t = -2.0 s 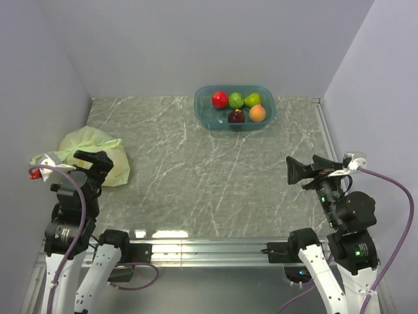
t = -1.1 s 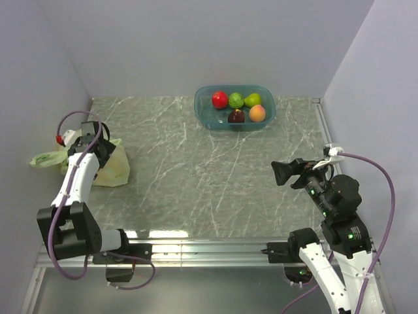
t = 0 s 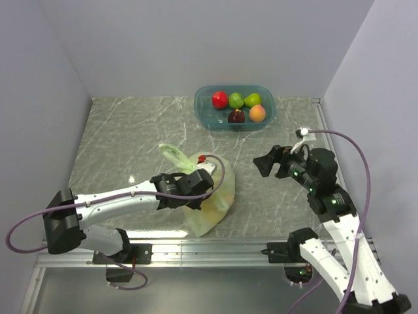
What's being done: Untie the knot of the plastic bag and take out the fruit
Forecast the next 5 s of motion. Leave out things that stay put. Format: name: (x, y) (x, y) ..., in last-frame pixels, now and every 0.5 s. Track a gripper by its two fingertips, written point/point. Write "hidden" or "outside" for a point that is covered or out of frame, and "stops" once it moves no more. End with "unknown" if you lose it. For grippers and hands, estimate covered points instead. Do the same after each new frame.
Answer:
light green plastic bag: (206, 191) (205, 191) (202, 188) (196, 181) (188, 178) (191, 180) (210, 170) (210, 169) (210, 167) (208, 168) (208, 173)
orange fruit: (216, 206) (217, 205) (215, 203) (207, 196) (193, 196) (193, 195) (191, 188) (194, 172) (194, 175) (195, 183) (195, 189)
bunch of yellow bananas: hidden hidden hidden (203, 180) (192, 179) (192, 180) (203, 172) (211, 159) (211, 164) (211, 169) (209, 173)
yellow lemon: (206, 215) (202, 213) (196, 209) (185, 200) (170, 195) (170, 194) (177, 175) (187, 154) (182, 157) (176, 164) (173, 175)
robot's left gripper: (199, 200)/(199, 200) (172, 183)/(191, 181) (189, 184)/(191, 183) (149, 164)/(149, 164) (146, 150)/(165, 142) (171, 181)/(189, 173) (168, 191)/(168, 191) (169, 165)/(185, 157) (201, 163)/(215, 158) (162, 138)/(162, 138) (141, 166)/(162, 160)
robot's right gripper: (253, 159)/(272, 157) (218, 171)/(234, 167) (204, 175)/(213, 172) (249, 164)/(249, 164) (222, 169)/(238, 164) (206, 166)/(218, 157) (246, 157)/(246, 157) (232, 184)/(232, 184) (232, 183)/(232, 183) (250, 168)/(250, 168) (243, 176)/(256, 174)

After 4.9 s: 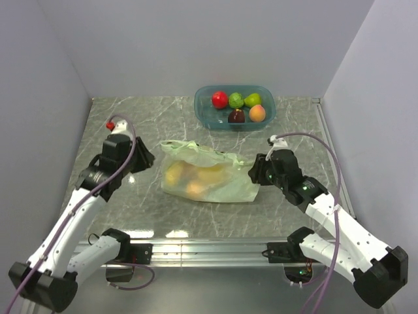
yellow lemon: (173, 175) (173, 175) (173, 175) (172, 177) (171, 182) hidden (171, 187) (171, 187) hidden hidden hidden
robot's left gripper: (146, 159)/(154, 157) (154, 146)/(172, 144) (191, 138)/(209, 153) (203, 145)/(216, 163) (207, 160)/(219, 178) (213, 168)/(221, 180) (189, 164)/(206, 180) (215, 165)/(227, 183) (218, 172)/(224, 182) (206, 204)/(206, 204) (191, 216)/(203, 222)
robot's right gripper: (249, 172)/(256, 172) (226, 140)/(245, 134) (211, 151)/(227, 141) (227, 156)/(229, 156) (222, 154)/(222, 154) (225, 152)/(225, 152) (226, 149)/(226, 149) (224, 151)/(224, 151) (225, 151)/(225, 151) (228, 135)/(228, 135) (224, 142)/(233, 142)

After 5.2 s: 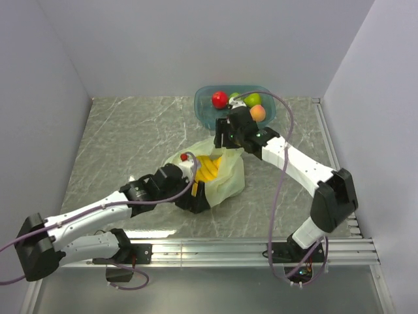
light green plastic bag: (209, 175) (210, 180) (210, 180) (212, 181) (208, 181) (206, 182) (205, 183) (206, 182) stops
orange fruit: hidden (197, 192) (195, 190) (192, 187) (187, 192) (186, 193) (185, 193) (185, 190) (187, 182) (214, 113) (219, 104)
bunch of yellow bananas: (208, 170) (208, 174) (211, 177) (212, 177) (212, 178) (212, 178) (210, 179) (210, 179) (209, 180) stops
yellow pear: (219, 164) (222, 166) (225, 167) hidden (227, 168) (224, 169) (222, 169) (222, 169) hidden (222, 170) (222, 170)
robot's left gripper: (194, 200)/(210, 207) (180, 191)/(197, 191) (181, 191)/(183, 191) (174, 194)/(174, 194) (168, 199)/(168, 199) (168, 197)/(168, 197) (167, 196)/(167, 196) (166, 196)/(166, 196) (164, 193)/(164, 193) (168, 190)/(168, 190) (172, 189)/(172, 189)
robot's right gripper: (215, 142)/(230, 142) (230, 179)/(242, 179) (229, 181)/(243, 180) (196, 178)/(207, 171) (185, 189)/(199, 179) (201, 217)/(214, 205) (184, 195)/(199, 180) (181, 201)/(192, 186) (185, 191)/(196, 176) (215, 101)/(231, 96) (213, 105)/(228, 104)

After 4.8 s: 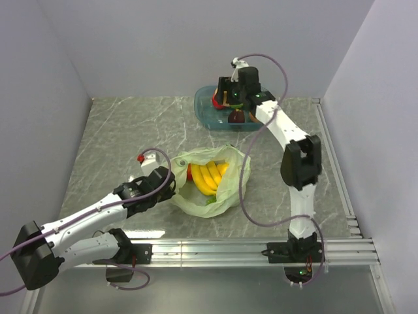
orange fruit: (221, 96) (215, 117) (211, 112) (209, 109) stops
bunch of yellow bananas: (206, 179) (206, 180) (206, 180) (206, 180) (204, 182) (202, 185) (200, 187) (200, 187) (199, 187) (203, 184) (201, 193)
red-orange mango: (190, 173) (190, 173) (190, 173) (190, 173) hidden hidden hidden hidden hidden hidden (199, 175)
robot's right gripper: (215, 98)/(230, 97) (213, 103)/(230, 103) (200, 128)/(216, 122) (195, 192)/(207, 182) (203, 189)/(204, 187) (196, 187)/(196, 187) (193, 194)/(202, 185) (198, 196)/(215, 191) (197, 203)/(211, 201) (207, 198)/(220, 197) (216, 198)/(227, 192)

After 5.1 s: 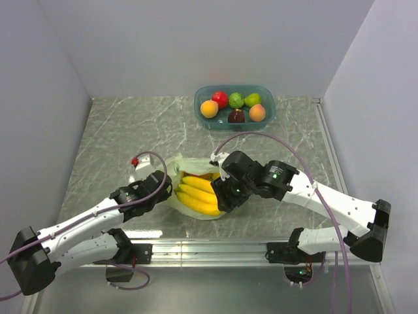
light green plastic bag: (204, 185) (208, 185) (209, 183) (209, 184) (209, 184) (209, 182) stops
bunch of yellow bananas: (200, 196) (222, 170) (226, 154) (225, 155) (218, 154) (223, 102) (228, 96) (232, 106) stops
red-orange mango: (199, 175) (198, 181) (198, 184) (199, 184) (199, 185) (199, 185) (198, 184) (197, 183) (198, 183) (198, 181) (203, 166)
dark purple fruit: (236, 116) (236, 116) (236, 116) (236, 116) (236, 116) (236, 116) (243, 119) hidden (248, 118) stops
robot's left gripper: (165, 189)/(165, 189) (167, 184)/(167, 184) (173, 189)/(173, 189) (175, 192)/(175, 192) (174, 192)/(174, 192) (172, 194)/(172, 194) (171, 193)/(171, 193) (171, 190)/(171, 190) stops
robot's right gripper: (219, 208)/(229, 200) (223, 160)/(232, 155) (240, 121)/(244, 121) (230, 137)/(246, 139) (226, 142)/(229, 143) (236, 84)/(240, 85) (239, 83)/(255, 86) (220, 110)/(238, 107) (193, 192)/(208, 182) (190, 185)/(201, 179) (197, 181)/(208, 173)

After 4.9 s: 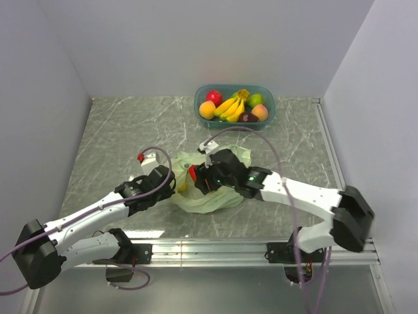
red-orange mango: (199, 176) (229, 110) (237, 103) stops
yellow pear: hidden (217, 175) (217, 175) (217, 175) (217, 176) (218, 179) (219, 181) (219, 183) (215, 187) (223, 128) (253, 105)
robot's right gripper: (196, 184)/(207, 176) (227, 112)/(241, 110) (238, 97)/(255, 100) (214, 128)/(229, 124) (212, 180)/(230, 176) (219, 191)/(238, 188) (210, 163)/(229, 161) (211, 181)/(229, 177) (209, 182)/(223, 179) (215, 124)/(231, 120) (253, 94)/(266, 98)

